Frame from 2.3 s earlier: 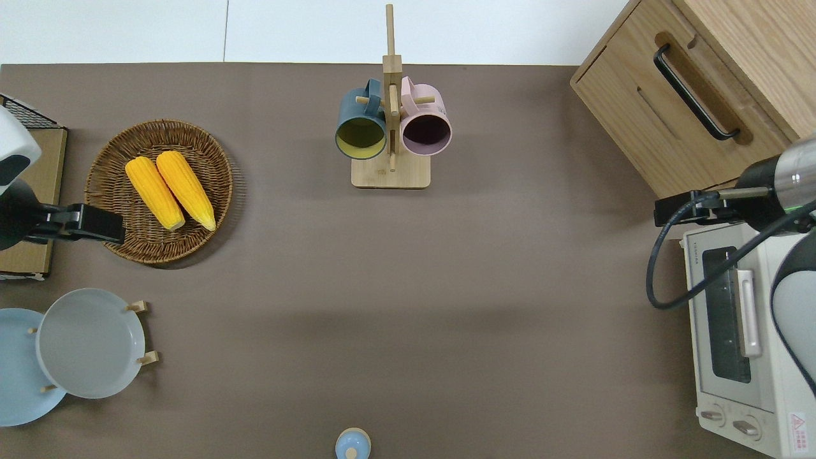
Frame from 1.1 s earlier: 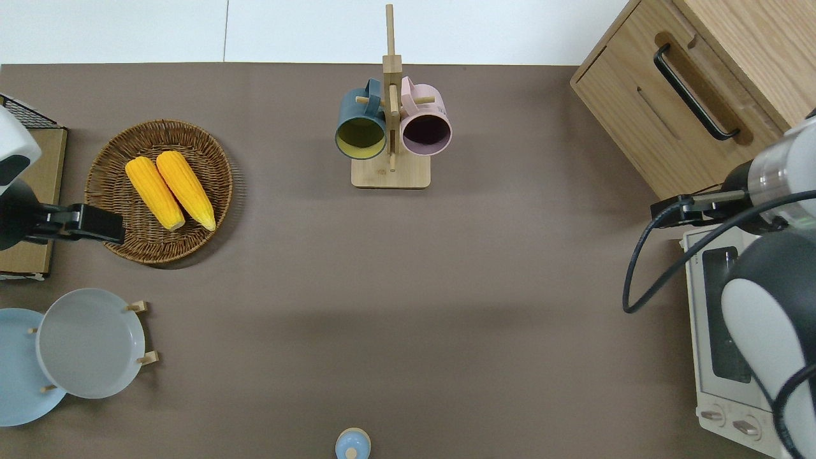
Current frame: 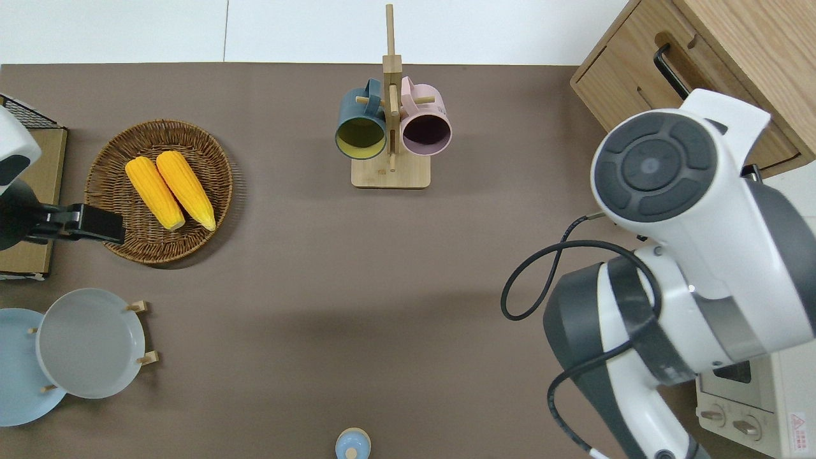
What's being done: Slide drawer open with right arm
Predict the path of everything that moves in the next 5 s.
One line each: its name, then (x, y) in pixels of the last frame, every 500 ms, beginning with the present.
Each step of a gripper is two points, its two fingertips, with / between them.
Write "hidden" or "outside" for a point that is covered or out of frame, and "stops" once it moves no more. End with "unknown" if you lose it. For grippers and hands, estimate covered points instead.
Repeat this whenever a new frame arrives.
wooden drawer with black handle: (760, 55) (760, 55) (760, 55) (760, 55) (760, 55) (760, 55) (760, 55) (760, 55) (756, 58) (719, 82) (694, 99)
small green packet: hidden hidden hidden hidden hidden hidden hidden hidden hidden (683, 128) (666, 140)
right gripper: (722, 199)/(717, 209) (728, 141)/(719, 152) (700, 107)/(695, 117) (689, 93)/(684, 103) (696, 87)/(690, 97) (705, 81)/(697, 92) (709, 82)/(701, 92) (701, 88)/(698, 94) (695, 93)/(692, 98) (649, 122)/(647, 127) (620, 143)/(617, 148)

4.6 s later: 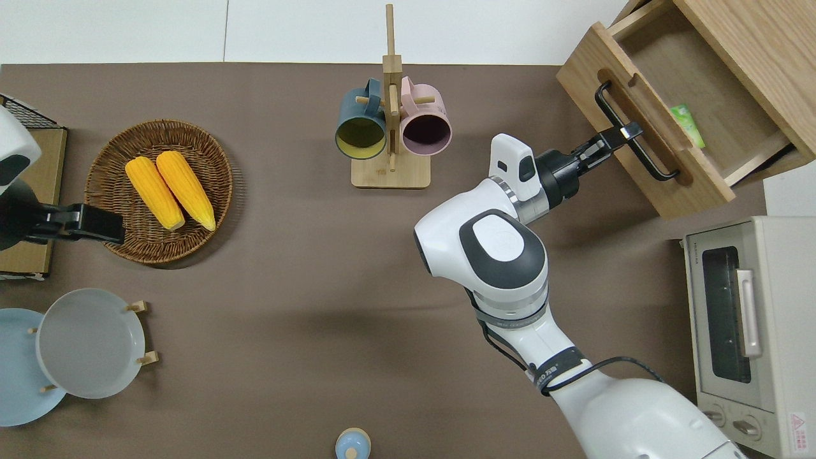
wooden drawer with black handle: (710, 88) (690, 102) (669, 117) (650, 130) stops
small green packet: (683, 128) (661, 144) (639, 160) (618, 175) (614, 178) (613, 179) (613, 179) (613, 179) (613, 179) hidden hidden
right gripper: (639, 129)/(636, 134) (615, 147)/(612, 152) (591, 165)/(588, 170) (568, 182)/(566, 187) (566, 183)/(563, 188) (565, 181)/(561, 190) (560, 184)/(556, 194) (547, 195)/(543, 204) (559, 219)/(556, 230) (645, 231)/(640, 242) (683, 226)/(680, 238)

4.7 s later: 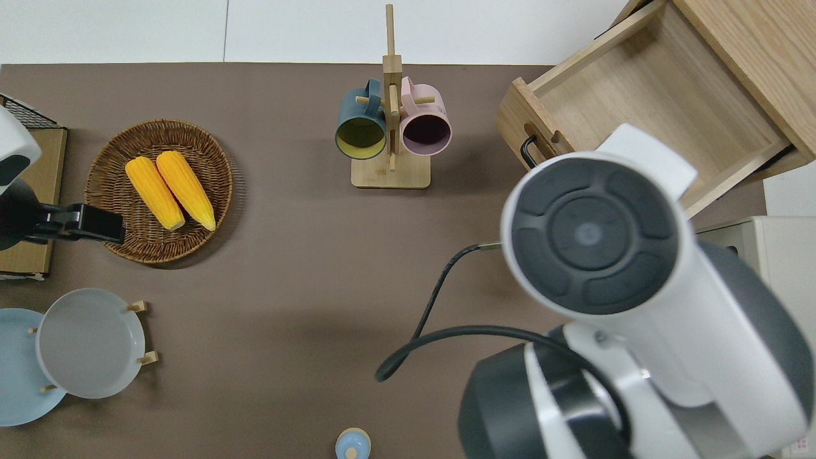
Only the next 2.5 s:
right gripper: (682, 233)/(676, 244) (684, 222)/(682, 235) (688, 210)/(689, 226) (704, 202)/(702, 217) (714, 193)/(709, 208) (689, 184)/(686, 199)

